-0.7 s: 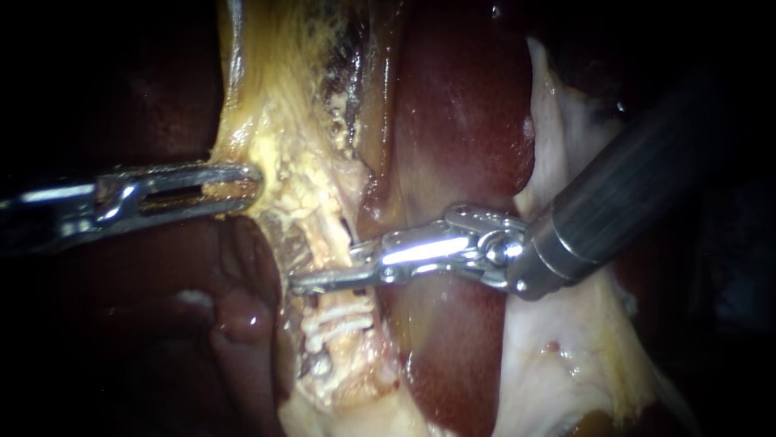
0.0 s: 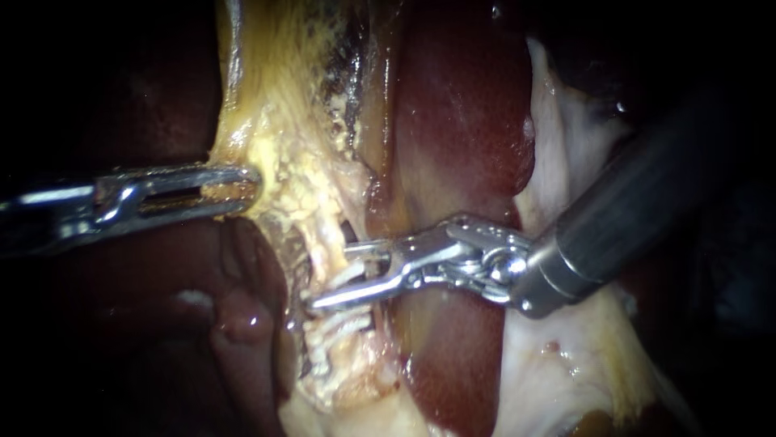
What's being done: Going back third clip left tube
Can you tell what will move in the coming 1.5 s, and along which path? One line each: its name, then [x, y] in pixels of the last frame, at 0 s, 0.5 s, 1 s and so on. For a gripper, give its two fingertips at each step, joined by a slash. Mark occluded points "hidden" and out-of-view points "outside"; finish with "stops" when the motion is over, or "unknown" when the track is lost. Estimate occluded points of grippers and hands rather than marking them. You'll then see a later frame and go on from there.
right gripper: [304, 256]/[308, 305] [371, 248]/[390, 314] [425, 220]/[441, 295] [444, 211]/[461, 289]

